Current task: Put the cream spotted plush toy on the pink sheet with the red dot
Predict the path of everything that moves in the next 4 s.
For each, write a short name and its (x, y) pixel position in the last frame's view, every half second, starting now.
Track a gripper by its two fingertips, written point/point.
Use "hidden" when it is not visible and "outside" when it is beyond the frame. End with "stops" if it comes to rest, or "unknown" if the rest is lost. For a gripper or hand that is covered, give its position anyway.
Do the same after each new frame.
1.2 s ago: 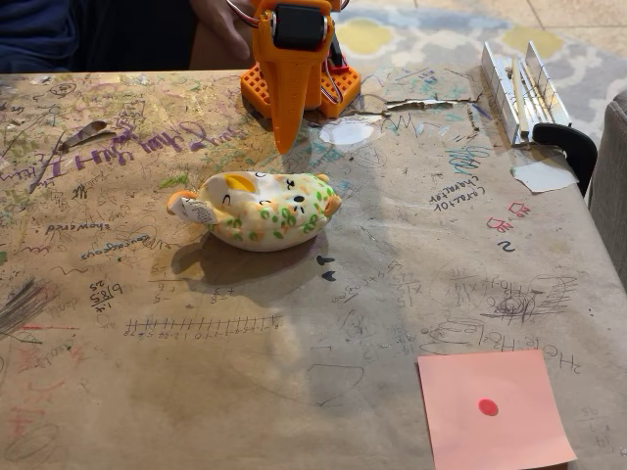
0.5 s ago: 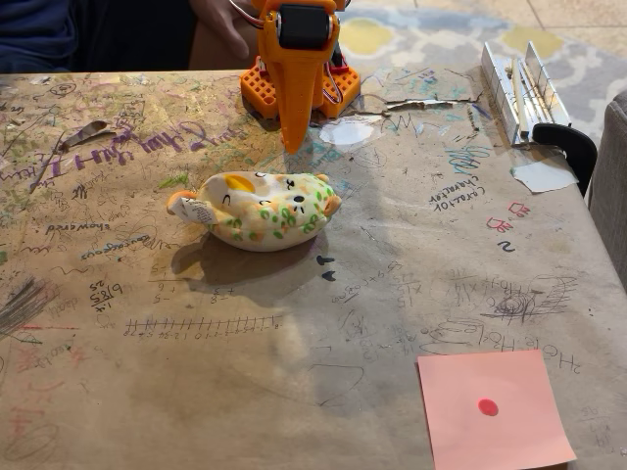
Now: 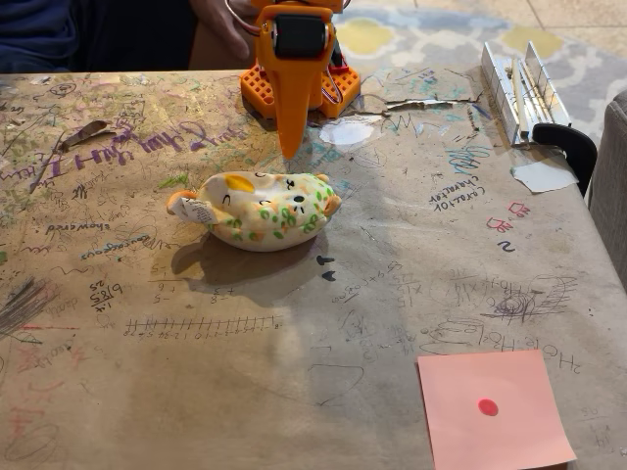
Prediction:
cream spotted plush toy: (261, 210) (261, 210) (259, 207) (257, 204) (269, 180) (292, 173) (358, 235) (424, 296) (477, 346)
orange robot gripper: (289, 159)/(290, 154) (279, 186)/(280, 180) (293, 219)/(284, 189) (308, 253)/(288, 199) (298, 192)/(291, 163) (291, 144)/(293, 134) outside outside outside

